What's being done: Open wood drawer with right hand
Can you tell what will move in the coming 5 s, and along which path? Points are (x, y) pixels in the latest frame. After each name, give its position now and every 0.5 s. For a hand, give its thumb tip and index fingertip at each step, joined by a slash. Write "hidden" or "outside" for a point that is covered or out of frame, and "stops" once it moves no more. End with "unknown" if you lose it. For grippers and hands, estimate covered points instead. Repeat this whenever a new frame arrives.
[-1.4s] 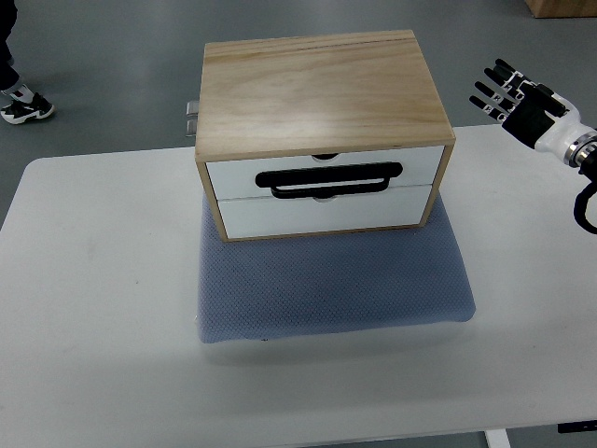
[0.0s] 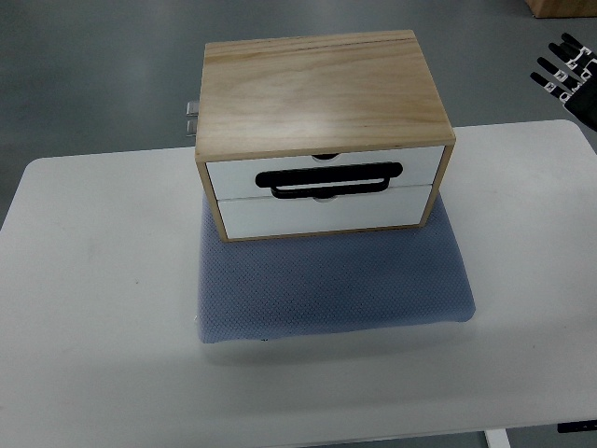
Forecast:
white-front wooden drawer with black handle: (326, 173) (326, 173) (326, 173) (326, 173) (326, 173) (326, 173) (326, 173) (326, 173) (326, 173) (328, 178) (330, 186)
black and white robot hand: (561, 45)/(563, 35) (575, 50)/(584, 29) (580, 57)/(585, 20) (547, 77)/(522, 18) (437, 183)/(371, 95) (374, 222)/(304, 143) (366, 229)/(303, 156) (362, 236)/(305, 167) (368, 244)/(312, 178) (374, 252)/(316, 186) (383, 265)/(321, 201)

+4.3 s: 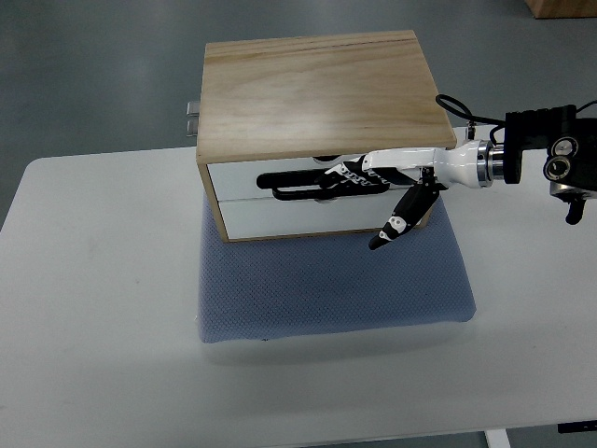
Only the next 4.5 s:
white-front wooden drawer with black handle: (327, 175) (329, 183) (330, 194) (331, 205) (334, 212) stops
black and white robot hand: (370, 247)/(314, 181) (380, 260)/(320, 196) (392, 282)/(324, 218) (407, 310)/(329, 245) (420, 322)/(337, 255) (426, 298)/(342, 228) (457, 195)/(392, 115) (503, 80)/(466, 9) (550, 18)/(549, 9) (490, 51)/(500, 45)

